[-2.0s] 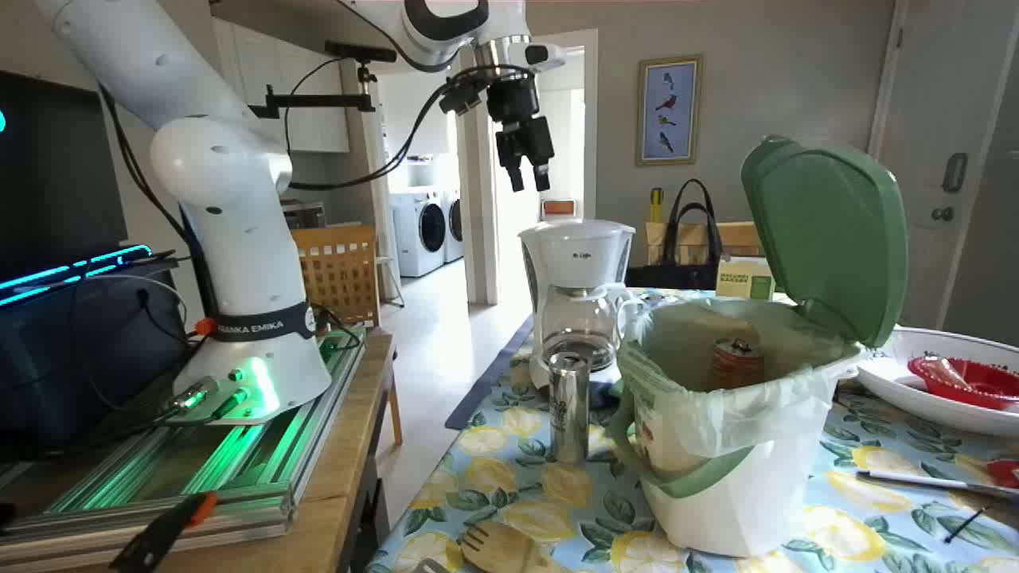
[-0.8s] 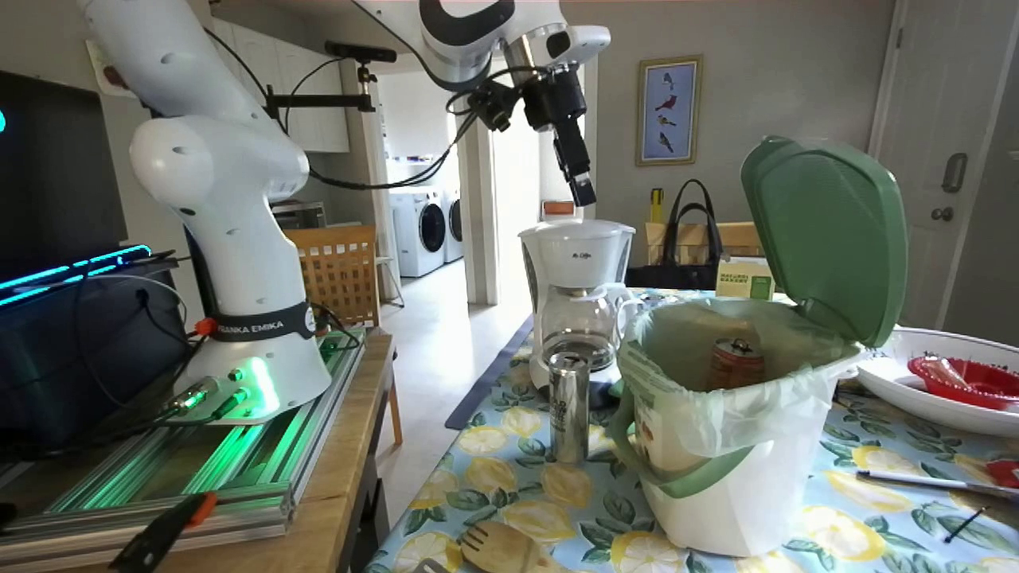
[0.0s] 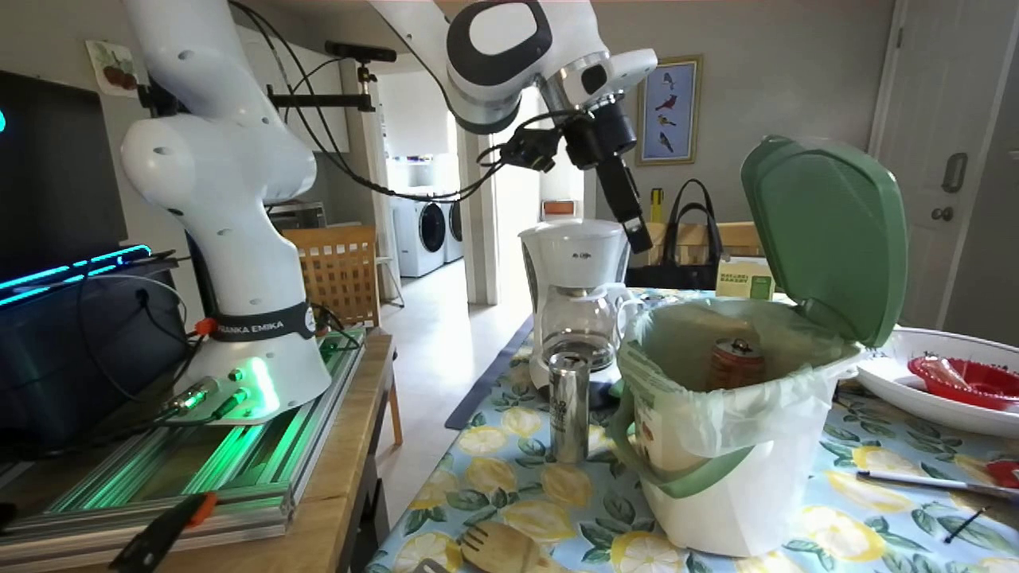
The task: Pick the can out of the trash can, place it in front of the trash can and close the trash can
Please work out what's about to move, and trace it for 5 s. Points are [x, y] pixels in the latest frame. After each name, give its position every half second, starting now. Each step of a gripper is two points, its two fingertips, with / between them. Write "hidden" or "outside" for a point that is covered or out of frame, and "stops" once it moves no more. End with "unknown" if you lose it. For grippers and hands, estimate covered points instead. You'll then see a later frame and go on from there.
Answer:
orange drink can: [734, 398] [734, 398] [734, 398] [734, 398] [734, 398] [734, 398] [734, 398] [734, 398] [733, 395] [731, 361] [729, 307]
gripper: [644, 249]/[644, 243] [655, 265]/[652, 257] [661, 274]/[656, 267] [693, 304]/[676, 292] [723, 333]/[697, 315] [737, 345]/[707, 326] [754, 349]/[718, 332] [752, 364]/[718, 345] [749, 364]/[726, 352] [753, 325]/[728, 317] [748, 259]/[723, 259]

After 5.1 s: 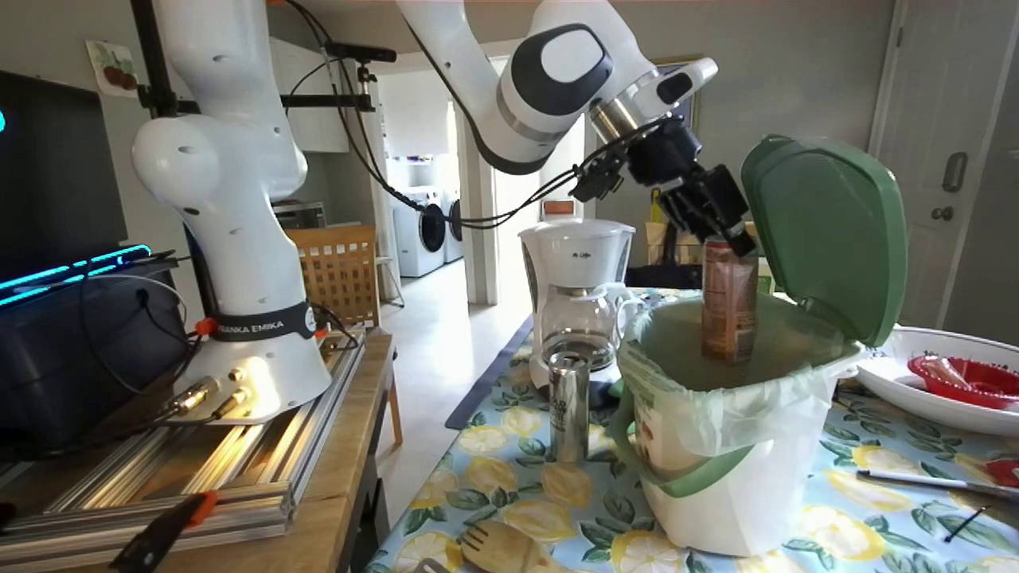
orange drink can: [729, 299] [692, 274] [662, 259] [638, 254] [628, 253] [604, 271] [591, 306] [582, 337] [584, 354] [586, 369] [588, 381]
gripper: [745, 252]/[720, 253] [692, 233]/[671, 235] [680, 194]/[661, 200] [646, 203]/[631, 207] [639, 204]/[625, 204] [615, 219]/[605, 217] [600, 259]/[592, 254] [602, 295]/[591, 287] [610, 318]/[597, 307] [607, 332]/[593, 319] [607, 349]/[589, 337]

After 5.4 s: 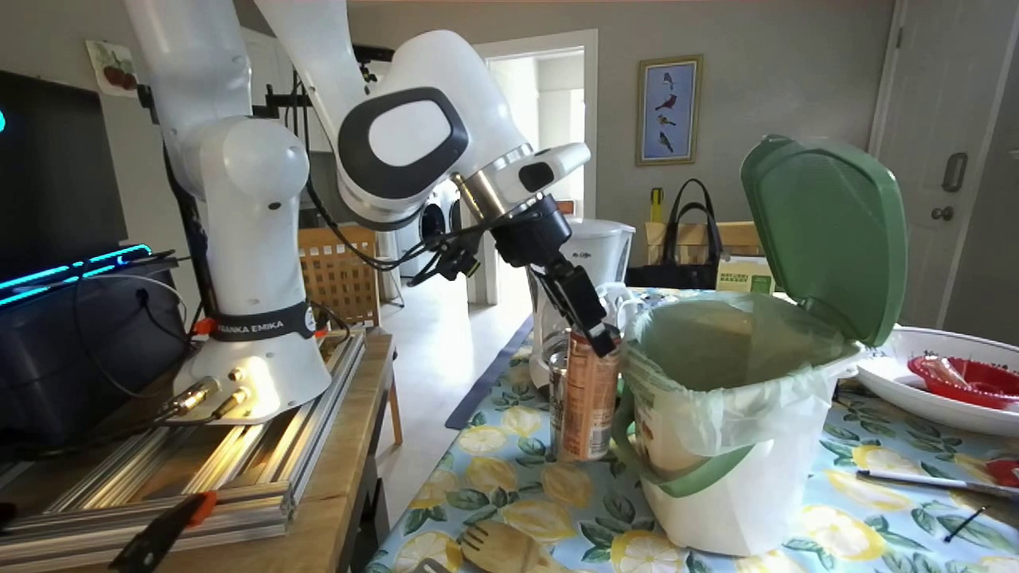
orange drink can: [589, 392] [591, 392] [585, 404] [589, 427] [589, 448] stops
gripper: [606, 351]/[589, 338] [601, 352]/[588, 339] [598, 362]/[588, 348] [595, 392]/[588, 376] [597, 414]/[592, 396] [596, 419]/[592, 396] [595, 419]/[589, 391] [606, 407]/[601, 382] [599, 387]/[596, 364] [590, 353]/[588, 334] [581, 326]/[580, 308]

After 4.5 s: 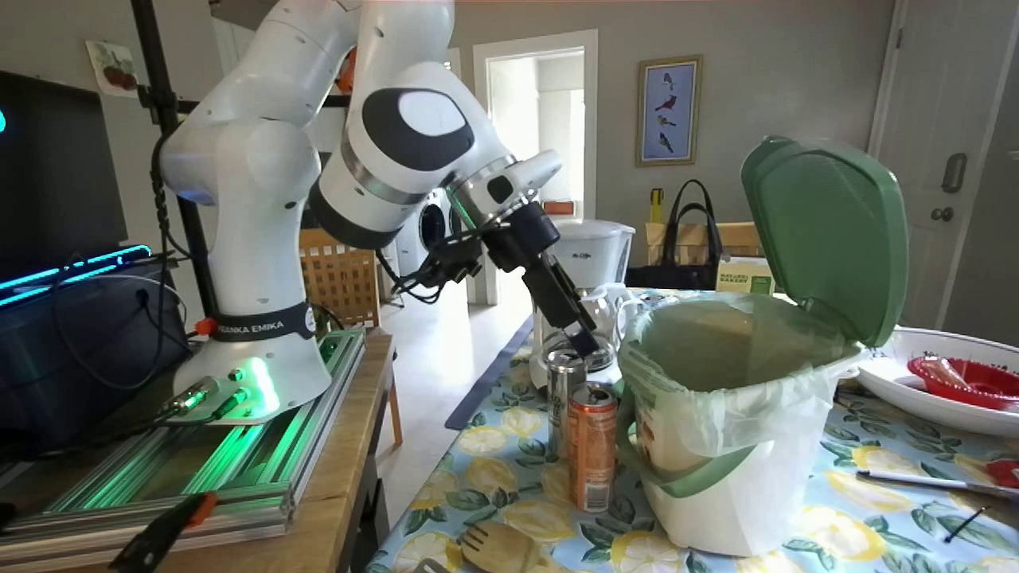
gripper: [589, 351]/[588, 331] [582, 323]/[580, 306] [627, 257]/[617, 246] [667, 212]/[662, 198] [682, 190]/[688, 169] [693, 165]/[692, 160] [737, 120]/[702, 144] [753, 113]/[694, 149] [780, 103]/[705, 149] [814, 117]/[729, 160] [843, 124]/[751, 164]

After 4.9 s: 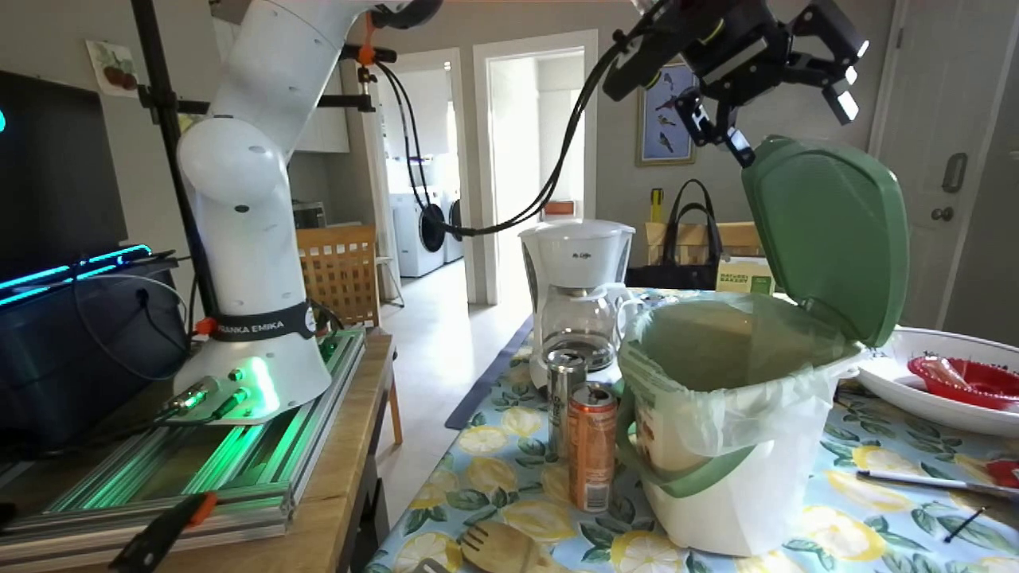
green trash can lid: [825, 240] [825, 240] [825, 240] [821, 240] [812, 242] [797, 247] [782, 253] [767, 261] [751, 274] [719, 326] [711, 337]
white trash can with liner: [732, 423] [732, 423] [732, 423] [732, 423] [731, 422] [727, 420] [723, 418] [720, 416] [716, 413] stops
gripper: [839, 124]/[748, 164] [850, 135]/[759, 168] [844, 146]/[757, 172] [832, 144]/[751, 166] [810, 156]/[738, 171] [781, 172]/[714, 182] [752, 187]/[691, 192] [743, 199]/[683, 203] [723, 214]/[667, 215] [698, 240]/[648, 237] [683, 248]/[638, 245]

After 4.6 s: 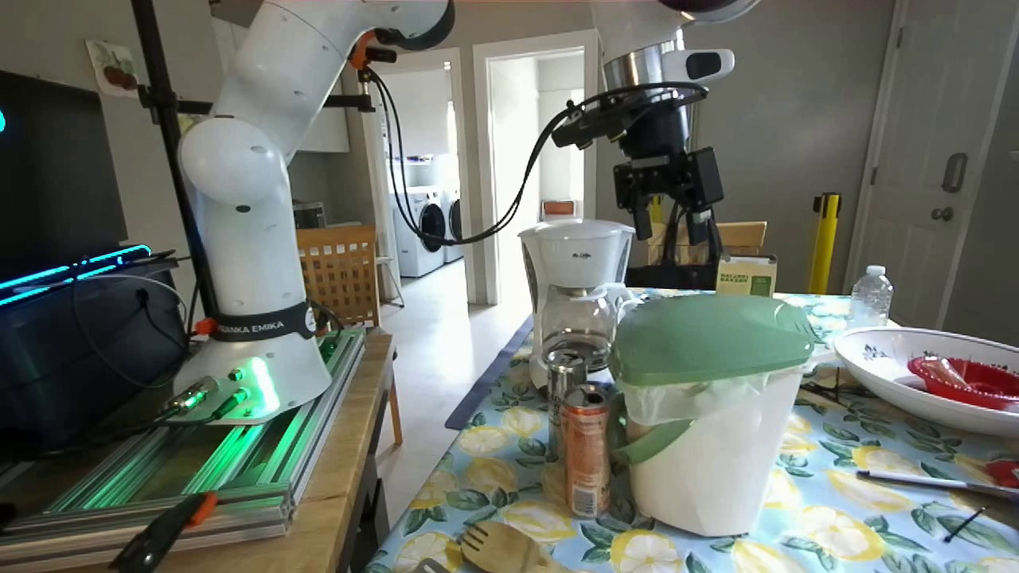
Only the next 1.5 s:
gripper: [692, 244]/[643, 240] [683, 246]/[640, 244] [689, 228]/[659, 230] [693, 200]/[673, 204]

